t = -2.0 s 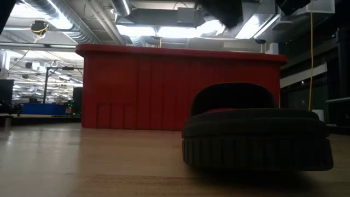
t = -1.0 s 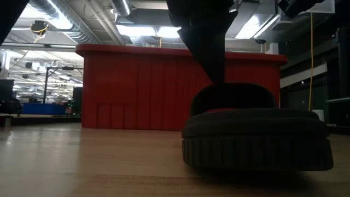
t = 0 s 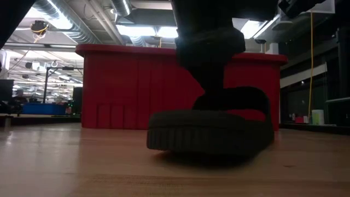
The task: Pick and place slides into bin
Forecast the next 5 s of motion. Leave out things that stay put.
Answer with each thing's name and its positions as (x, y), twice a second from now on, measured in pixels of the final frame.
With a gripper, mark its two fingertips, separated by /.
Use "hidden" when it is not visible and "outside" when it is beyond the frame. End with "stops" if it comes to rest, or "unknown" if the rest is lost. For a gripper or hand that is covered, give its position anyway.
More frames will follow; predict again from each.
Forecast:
black slide sandal: (214, 126) (215, 125) (217, 110) (220, 72) (220, 26) (215, 12) (207, 1) (189, 1) (170, 0) (154, 0) (139, 0)
robot's left gripper: (215, 93)/(216, 99) (215, 92)/(218, 98) (215, 100)/(217, 104) (223, 80)/(224, 80) (223, 38)/(223, 38) outside outside outside outside outside outside
robot's right gripper: (285, 15)/(285, 15) (286, 15)/(286, 15) (287, 16)/(286, 16) (287, 16)/(286, 16) (296, 2)/(296, 2) outside outside outside outside outside outside

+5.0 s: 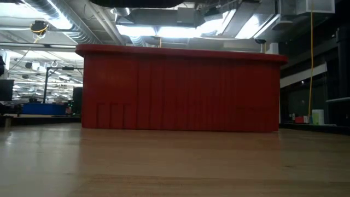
black slide sandal: (139, 0) (137, 0) (136, 0) (136, 0) (137, 1) (160, 10) hidden hidden hidden hidden hidden
robot's left gripper: outside outside outside outside outside outside outside outside (137, 0)/(137, 0) (131, 4)/(131, 4) (131, 4)/(131, 4)
robot's right gripper: outside outside outside outside outside outside (200, 6)/(199, 6) (215, 30)/(215, 30) (217, 50)/(217, 50) (221, 72)/(221, 72) (220, 86)/(220, 86)

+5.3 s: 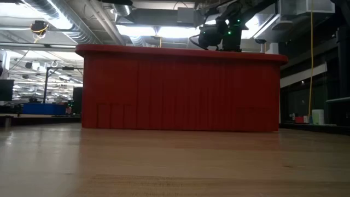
robot's left gripper: (131, 4)/(131, 4) (132, 2)/(132, 2) (132, 2)/(132, 2) (132, 0)/(132, 0) (132, 0)/(132, 0) (132, 0)/(132, 0) outside outside outside outside (99, 14)/(99, 14)
robot's right gripper: (225, 91)/(225, 91) (224, 93)/(224, 93) (222, 94)/(222, 93) (221, 94)/(221, 94) (223, 102)/(222, 102) (221, 102)/(221, 101) (220, 92)/(220, 92) (208, 57)/(208, 57) (187, 36)/(187, 37) (191, 32)/(191, 32) (230, 10)/(230, 10)

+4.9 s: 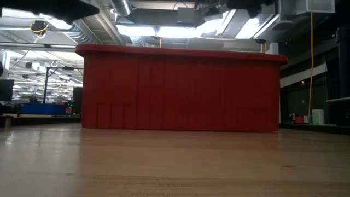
robot's left gripper: (99, 10)/(99, 10) (97, 27)/(97, 27) (95, 24)/(95, 24) (95, 26)/(95, 26) stops
robot's right gripper: (221, 7)/(221, 7) (248, 22)/(248, 23) (269, 4)/(269, 5) (284, 15)/(284, 15) (285, 15)/(285, 15) (279, 35)/(279, 35) (279, 32)/(278, 33) (284, 32)/(283, 33) (277, 48)/(276, 49) stops

